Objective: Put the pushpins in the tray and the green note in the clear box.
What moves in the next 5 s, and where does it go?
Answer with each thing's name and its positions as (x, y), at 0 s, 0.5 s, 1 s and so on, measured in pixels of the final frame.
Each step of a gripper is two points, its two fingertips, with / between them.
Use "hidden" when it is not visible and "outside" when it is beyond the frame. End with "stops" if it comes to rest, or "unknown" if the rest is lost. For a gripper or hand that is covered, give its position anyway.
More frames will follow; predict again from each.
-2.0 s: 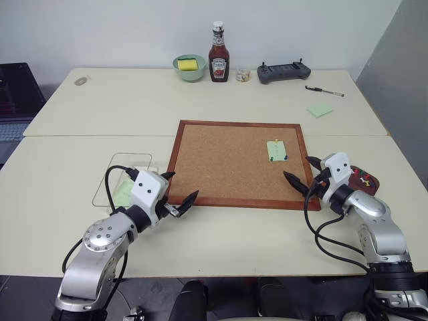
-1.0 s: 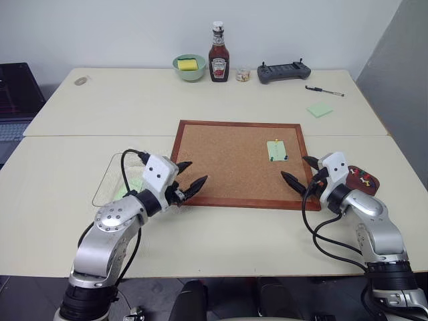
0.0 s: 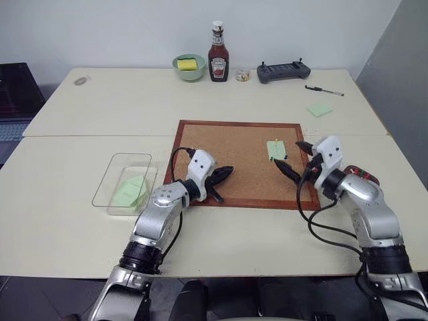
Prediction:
yellow pushpin: (276, 140) (276, 140) (276, 140) (276, 140) (275, 138) (276, 135) (274, 132) (284, 130) (328, 137) (349, 170) (351, 173)
left gripper: (233, 167)/(234, 169) (234, 172)/(235, 174) (235, 173)/(235, 175) (235, 173)/(235, 175) (235, 173)/(235, 175) (235, 173)/(236, 175) (235, 174)/(236, 176) (235, 174)/(236, 176) (237, 175)/(238, 178) stops
right gripper: (274, 159)/(295, 142) (270, 149)/(287, 137) (266, 144)/(280, 136) (273, 141)/(276, 139) (273, 138)/(275, 136) (274, 135)/(276, 133) (272, 131)/(274, 129) (282, 129)/(284, 127) (326, 136)/(328, 133) (347, 170)/(349, 167) (352, 175)/(355, 171)

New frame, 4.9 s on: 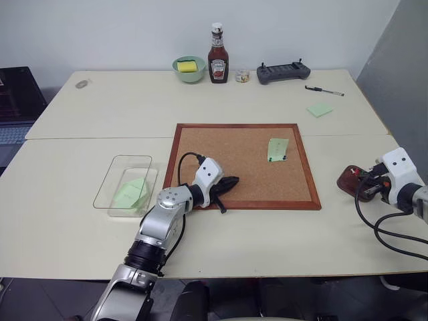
blue pushpin: (284, 157) (284, 157) (284, 157) (284, 157) (284, 157) (284, 157) (284, 157) (284, 157) (284, 158) (284, 153) (317, 159)
right gripper: (352, 174)/(354, 171) (352, 182)/(360, 171) (320, 166)/(336, 153) (276, 163)/(288, 152) (280, 160)/(283, 157) (277, 160)/(282, 155) (279, 160)/(284, 155) (282, 159)/(284, 156) (282, 159)/(284, 156) (282, 154)/(284, 151) (315, 160)/(317, 157)

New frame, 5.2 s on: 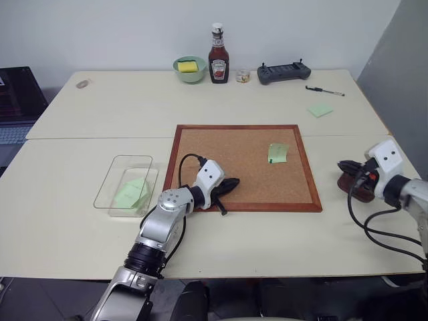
blue pushpin: (339, 165) (352, 175) (357, 179) hidden hidden (358, 179) (358, 179) hidden hidden hidden hidden
green pushpin: (271, 161) (271, 161) (271, 161) (271, 161) (271, 161) (271, 161) (271, 161) (269, 156) (268, 148) (305, 158) (354, 176)
right gripper: (337, 165)/(339, 162) (349, 177)/(354, 171) (346, 182)/(354, 173) (308, 175)/(317, 165) (270, 168)/(280, 156) (263, 163)/(271, 154) (267, 161)/(270, 158) (267, 156)/(269, 153) (265, 148)/(267, 145) (302, 158)/(304, 156) (352, 177)/(355, 173)

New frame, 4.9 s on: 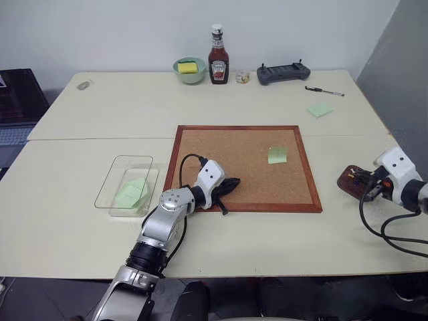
green paper note: (278, 155) (278, 155) (278, 155) (278, 155) (280, 155) (280, 155) (280, 155) (280, 155) (279, 154) (275, 149) (225, 114)
left gripper: (240, 179)/(241, 181) (241, 179)/(241, 181) (241, 179)/(241, 181) (236, 172)/(242, 180) (234, 156)/(247, 173) (249, 144)/(263, 165) (269, 144)/(281, 164) (276, 145)/(284, 156) (277, 150)/(278, 152) (272, 145)/(274, 147) (221, 112)/(223, 114)
right gripper: (352, 175)/(354, 173) (354, 183)/(360, 175) (353, 182)/(361, 173) (323, 173)/(331, 164) (302, 177)/(310, 167) (301, 178)/(309, 169) (300, 177)/(309, 168) (300, 181)/(309, 171) (299, 178)/(308, 168) (294, 178)/(302, 167) (261, 173)/(268, 160)

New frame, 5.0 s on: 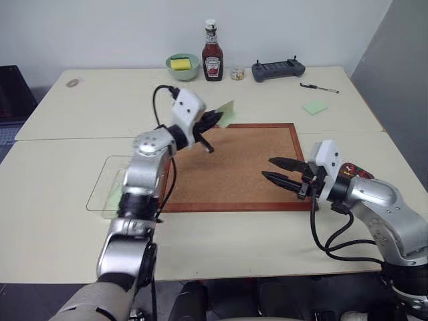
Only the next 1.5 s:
green paper note: (225, 114) (152, 144) (125, 169) (129, 179)
left gripper: (221, 112)/(223, 114) (148, 140)/(150, 142) (113, 160)/(123, 160) (97, 154)/(126, 153)
right gripper: (261, 173)/(268, 160) (235, 182)/(237, 167) (224, 188)/(225, 172) (223, 187)/(223, 171)

